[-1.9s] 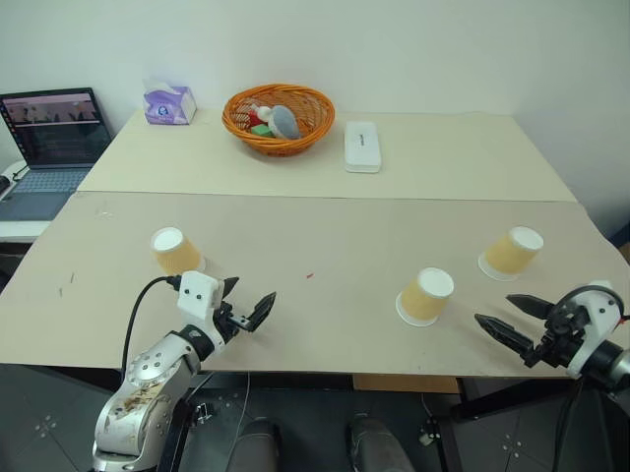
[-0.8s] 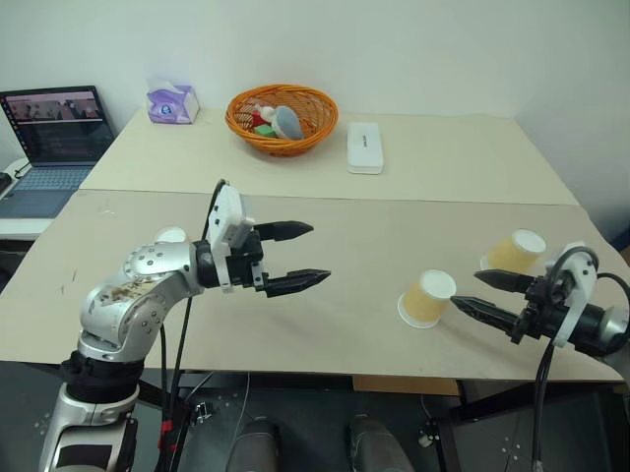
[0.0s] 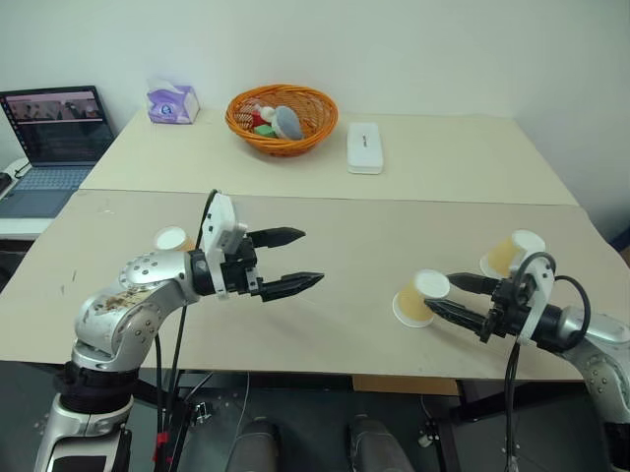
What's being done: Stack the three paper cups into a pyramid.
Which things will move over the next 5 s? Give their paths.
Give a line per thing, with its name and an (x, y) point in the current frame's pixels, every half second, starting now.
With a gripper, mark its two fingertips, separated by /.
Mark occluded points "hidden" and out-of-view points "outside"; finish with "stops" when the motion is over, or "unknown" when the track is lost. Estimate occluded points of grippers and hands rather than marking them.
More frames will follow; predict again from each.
yellow paper cup: (420, 298) (420, 288) (385, 254) (334, 244) (313, 250) (293, 256) (298, 254) stops
left gripper: (325, 275)/(306, 233) (311, 283)/(291, 244) (290, 293)/(268, 255) (281, 299)/(258, 261) (282, 296)/(257, 259) (282, 294)/(256, 257) (301, 303)/(280, 262) (321, 312)/(306, 266) (333, 311)/(322, 265) (335, 307)/(325, 261) (336, 305)/(325, 259)
right gripper: (424, 301)/(444, 277) (419, 284)/(438, 264) (384, 247)/(404, 226) (332, 239)/(348, 213) (309, 248)/(324, 221) (285, 257)/(299, 228) (354, 248)/(377, 225) (440, 235)/(473, 220) (519, 229)/(564, 224) (517, 238)/(560, 238) (506, 242)/(547, 242)

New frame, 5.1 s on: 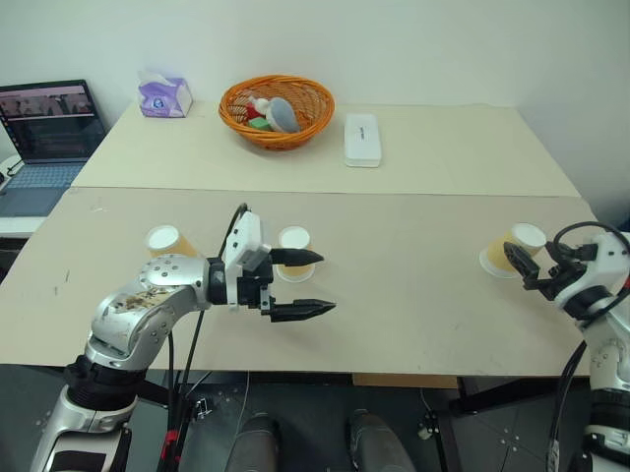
yellow paper cup: (511, 253) (511, 241) (492, 218) (435, 230) (378, 242) (343, 250) (338, 252) stops
left gripper: (337, 305)/(325, 259) (332, 302)/(318, 256) (319, 301)/(303, 256) (298, 300)/(279, 259) (277, 299)/(256, 261) (267, 296)/(244, 261) (273, 294)/(250, 258) (279, 292)/(255, 256) (283, 280)/(259, 245) (279, 259)/(247, 231) (262, 245)/(219, 239)
right gripper: (504, 243)/(544, 242) (503, 225)/(541, 223) (485, 202)/(517, 195) (427, 218)/(453, 204) (370, 235)/(390, 213) (335, 245)/(350, 219) (330, 248)/(345, 223) (326, 253)/(336, 225) (366, 248)/(368, 223) (388, 236)/(389, 206) (348, 308)/(340, 265)

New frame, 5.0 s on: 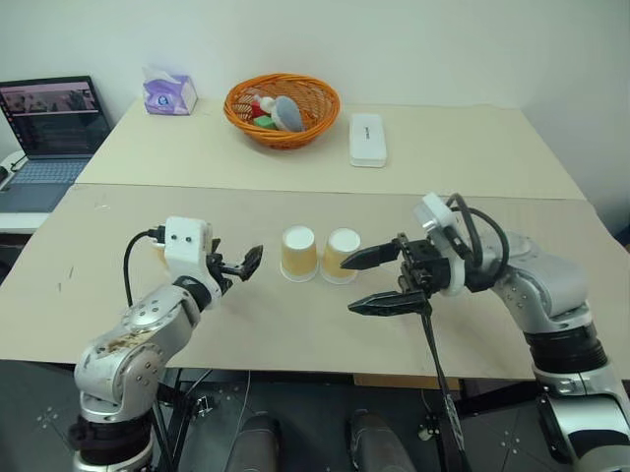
yellow paper cup: (178, 253) (178, 253) (178, 253) hidden (185, 249) (185, 249) (183, 238) (181, 225) (231, 154) (317, 164) (328, 201)
left gripper: (262, 245)/(219, 239) (257, 253)/(211, 246) (256, 247)/(208, 241) (233, 203)/(177, 203) (157, 218)/(106, 226) (184, 213)/(135, 221) (187, 211)/(145, 215) (190, 206)/(154, 206) (247, 145)/(207, 138) (327, 163)/(293, 136) (336, 201)/(308, 172)
right gripper: (348, 308)/(340, 265) (364, 265)/(369, 228) (379, 260)/(388, 222) (378, 259)/(387, 222) (378, 258)/(386, 221) (379, 259)/(388, 224) (381, 254)/(391, 221) (382, 252)/(394, 218) (385, 254)/(395, 218) (390, 262)/(401, 226) (395, 262)/(408, 227)

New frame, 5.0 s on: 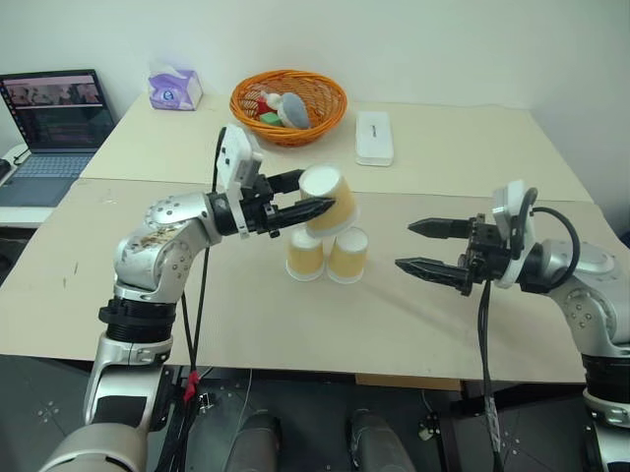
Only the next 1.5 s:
yellow paper cup: (328, 201) (328, 209) (329, 215) (329, 216)
left gripper: (336, 201)/(308, 172) (336, 210)/(311, 180) (344, 193)/(319, 160) (261, 171)/(229, 170)
right gripper: (395, 262)/(408, 227) (395, 262)/(408, 227) (397, 258)/(411, 224) (407, 234)/(432, 208)

